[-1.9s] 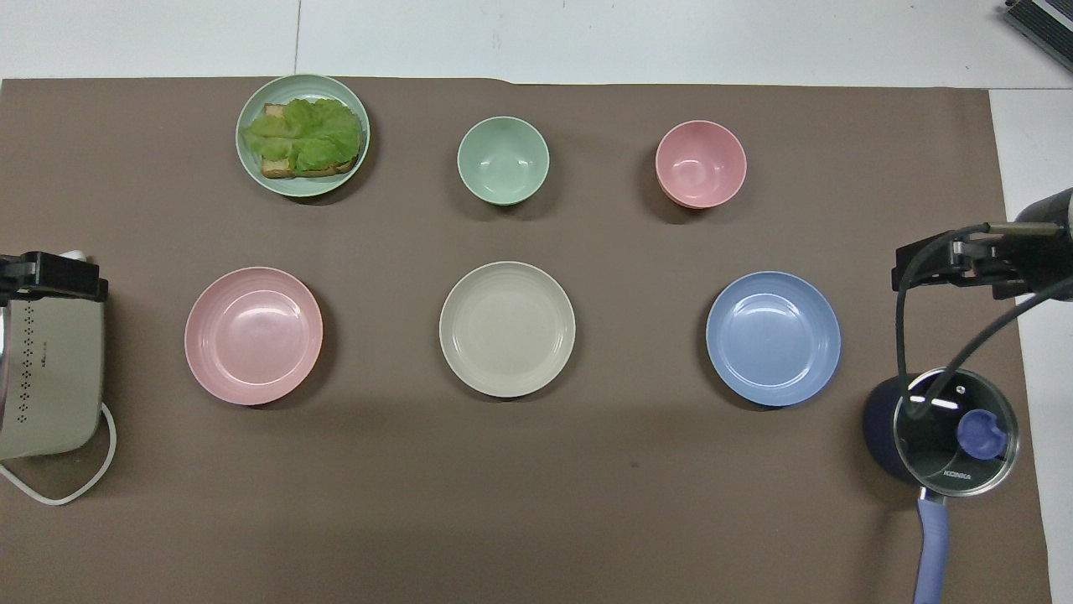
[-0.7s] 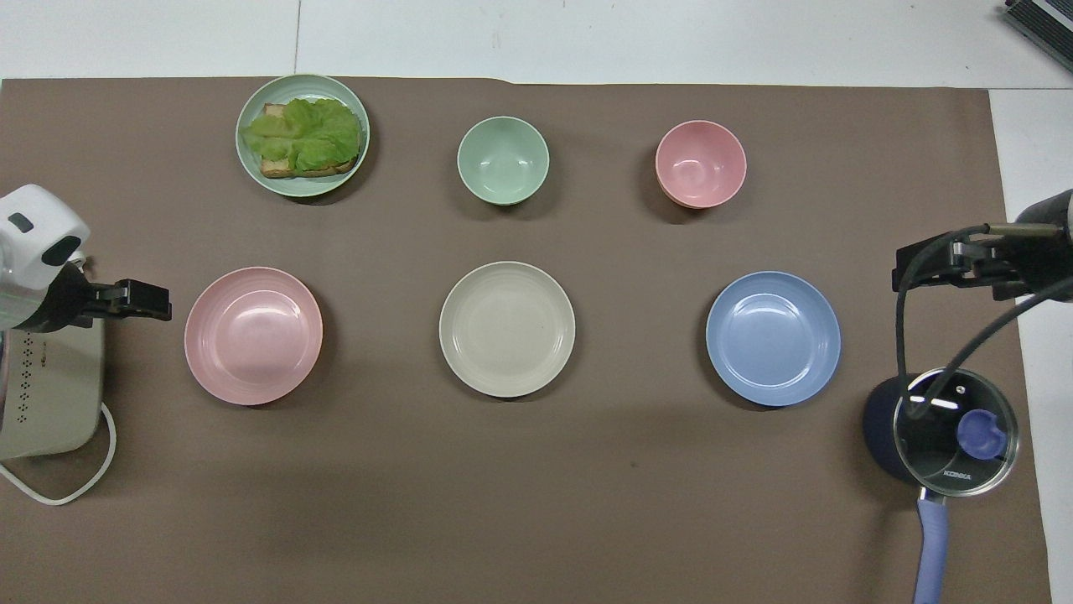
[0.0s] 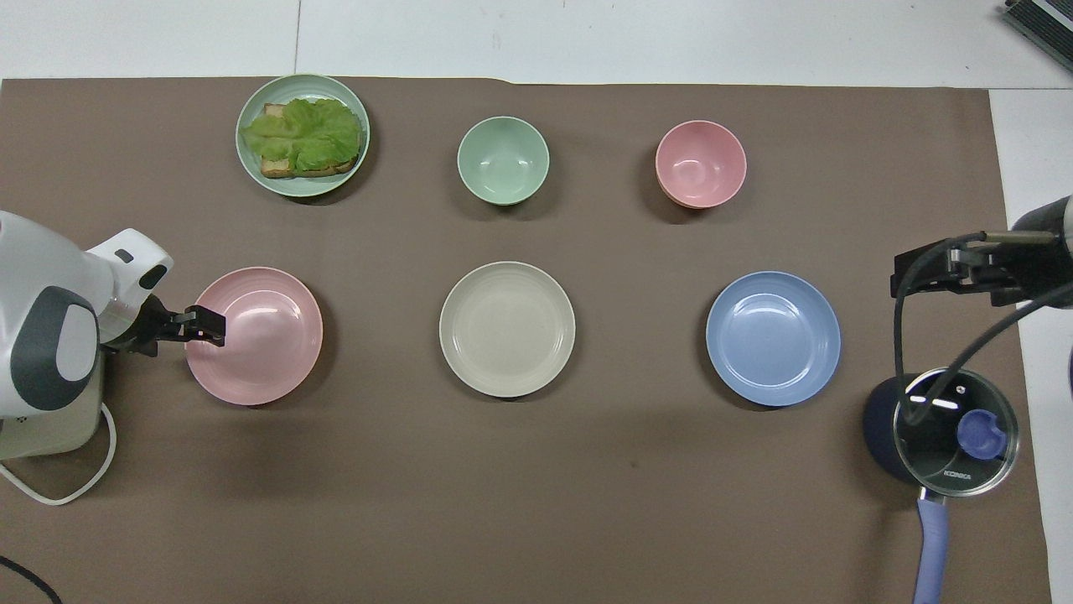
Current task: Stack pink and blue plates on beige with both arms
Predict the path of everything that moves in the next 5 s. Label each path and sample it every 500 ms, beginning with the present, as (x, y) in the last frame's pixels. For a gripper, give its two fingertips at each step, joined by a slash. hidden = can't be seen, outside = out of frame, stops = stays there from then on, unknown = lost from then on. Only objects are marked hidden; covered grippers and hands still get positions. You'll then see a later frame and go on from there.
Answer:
pink plate: (253, 336) (253, 336) (257, 354) (261, 356) (285, 334) (378, 331) (466, 335) (503, 334) stops
robot's left gripper: (216, 337)/(153, 347) (217, 367)/(156, 380) (202, 376)/(182, 381) (191, 374)/(188, 375) (198, 349)/(195, 350) (313, 350)/(310, 351) (404, 356)/(402, 357) (442, 350)/(427, 356) (438, 327)/(382, 350) (319, 292)/(258, 305) (214, 270)/(144, 272)
robot's right gripper: (994, 295)/(900, 288) (995, 296)/(901, 288) (998, 296)/(904, 288) (999, 296)/(905, 288) (1000, 297)/(906, 288) (1008, 296)/(914, 287) (1024, 285)/(930, 276) (1021, 287)/(928, 278) (1015, 281)/(924, 272) (934, 293)/(859, 287) (889, 328)/(833, 324)

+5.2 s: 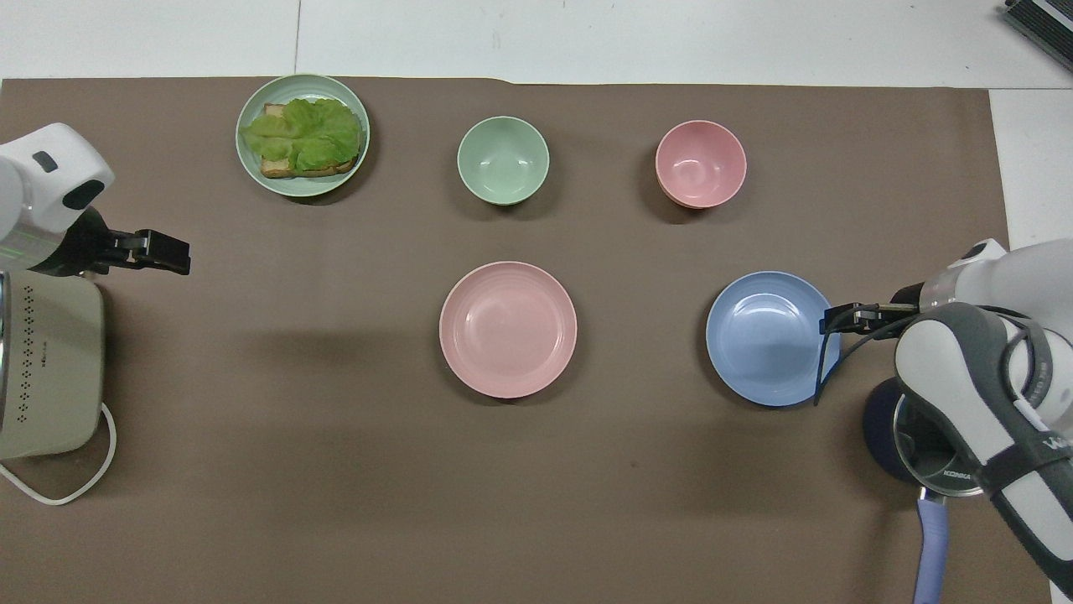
blue plate: (773, 339) (773, 339) (771, 339) (757, 337) (635, 322) (546, 313) (522, 320) (510, 328) stops
robot's left gripper: (181, 264)/(105, 264) (139, 238)/(53, 237) stops
robot's right gripper: (873, 333)/(822, 328) (851, 341)/(811, 339) (833, 342)/(820, 341) (821, 344)/(819, 344) (707, 330)/(705, 330) (611, 327)/(609, 326) (590, 331)/(588, 331) (584, 338)/(581, 337) (607, 340)/(562, 332) (727, 309)/(662, 300) (889, 275)/(816, 261)

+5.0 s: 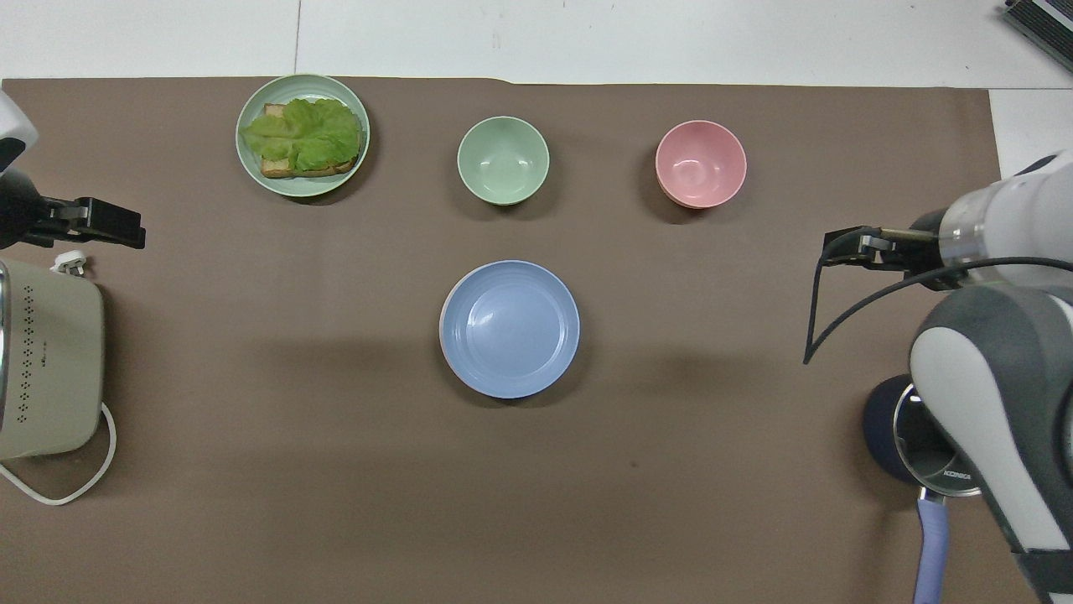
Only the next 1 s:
robot's right gripper: (902, 273)/(827, 258) (984, 279)/(894, 264) (991, 284)/(897, 270)

